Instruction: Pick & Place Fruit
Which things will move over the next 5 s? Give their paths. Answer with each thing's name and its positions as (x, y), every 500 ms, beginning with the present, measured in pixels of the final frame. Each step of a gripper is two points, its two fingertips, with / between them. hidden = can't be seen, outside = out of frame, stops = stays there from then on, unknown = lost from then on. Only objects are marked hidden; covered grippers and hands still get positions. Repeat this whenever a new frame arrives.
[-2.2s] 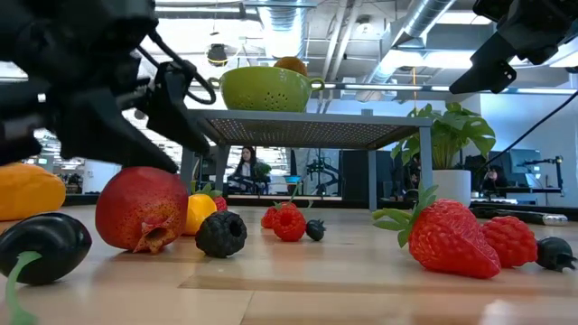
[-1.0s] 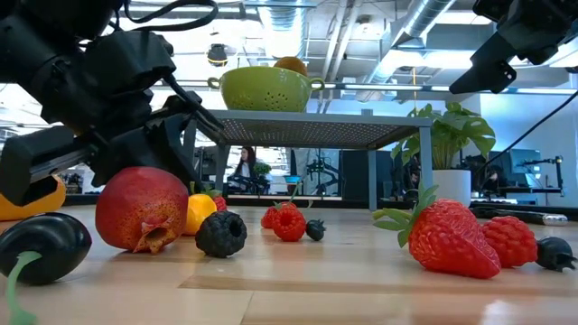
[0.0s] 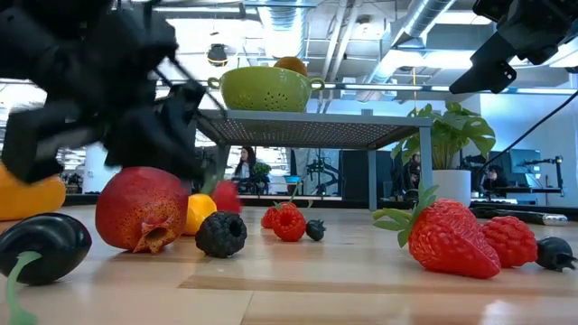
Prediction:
strawberry with green leaves: (223, 194) hidden hidden (259, 53) hidden hidden hidden hidden hidden hidden hidden
robot's left gripper: (211, 175)/(210, 175) outside outside (258, 39)/(258, 39) (260, 49)/(261, 48) (258, 8)/outside outside (203, 78)/(150, 67) (170, 166)/(115, 174) (166, 177)/(116, 187) (165, 210)/(118, 226)

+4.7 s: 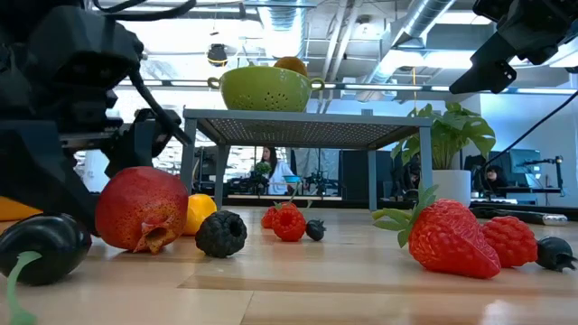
small red berry: hidden hidden hidden hidden (174, 117) (229, 36) (240, 55) hidden hidden hidden hidden
small yellow-orange fruit: (196, 215) (196, 215) (201, 215) (205, 215) stops
robot's left gripper: (159, 209)/(108, 226) (169, 217)/(122, 234) (173, 231)/(138, 244) (165, 237)/(141, 246) (207, 76)/(190, 67) (254, 5)/outside (253, 58)/(257, 55) (252, 68)/(256, 65) (255, 60)/(262, 51) (248, 25)/outside (217, 118)/(173, 112)

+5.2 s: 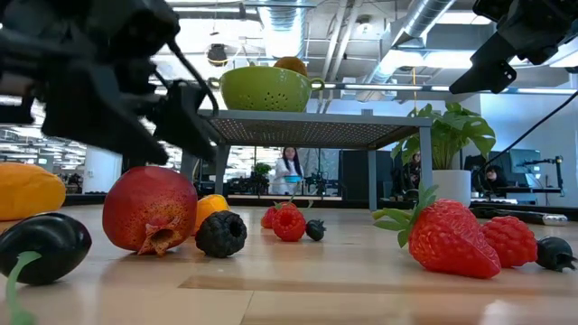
small dark berry: hidden hidden hidden hidden hidden hidden hidden (251, 16) (257, 45) hidden hidden
robot's left gripper: (212, 152)/(168, 155) (201, 217)/(162, 235) (193, 229)/(172, 237) (189, 232)/(176, 238) (185, 234)/(177, 237) (201, 167)/(193, 167) outside (257, 18)/(258, 14) (265, 57)/(267, 54) (264, 58)/(267, 53) (256, 33)/(262, 18)

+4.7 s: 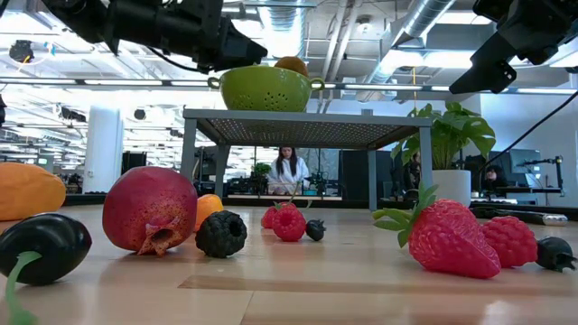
small yellow-orange fruit: (204, 214) (204, 214) (204, 214) (204, 214) (204, 214) (204, 214) (204, 214) (204, 214) (203, 213) (244, 97) hidden
robot's left gripper: (262, 60)/(267, 52) outside outside (230, 98)/(187, 90) (225, 138)/(182, 137) (238, 157)/(208, 161) (230, 220)/(196, 234) (225, 223)/(203, 231) (223, 224)/(207, 231) (263, 143)/(253, 140) outside

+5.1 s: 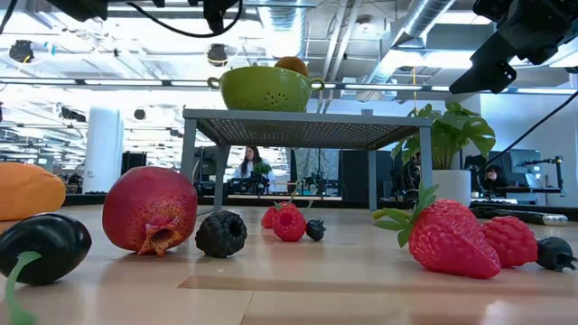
small yellow-orange fruit: hidden (260, 31) (257, 57) hidden hidden hidden hidden hidden hidden hidden hidden
robot's left gripper: outside (270, 34)/(273, 25) (266, 59)/(270, 52) (265, 62)/(271, 52) (270, 52)/(275, 32) outside outside (196, 102)/(104, 103) (185, 165)/(85, 186) (196, 199)/(82, 235) (207, 202)/(100, 235)

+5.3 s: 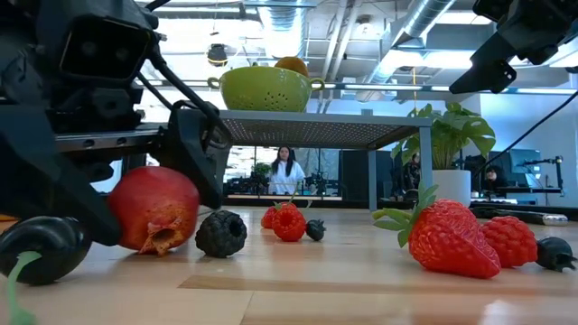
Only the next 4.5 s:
red pomegranate: (153, 209) (166, 209) (166, 196) hidden hidden (255, 17) (251, 51) (250, 60) hidden hidden
robot's left gripper: (215, 198)/(115, 229) (201, 203)/(138, 218) (202, 196)/(137, 207) outside outside (259, 5)/outside (253, 60)/(261, 57) (252, 62)/(260, 59) (250, 67)/(261, 62) (256, 48)/(264, 38)

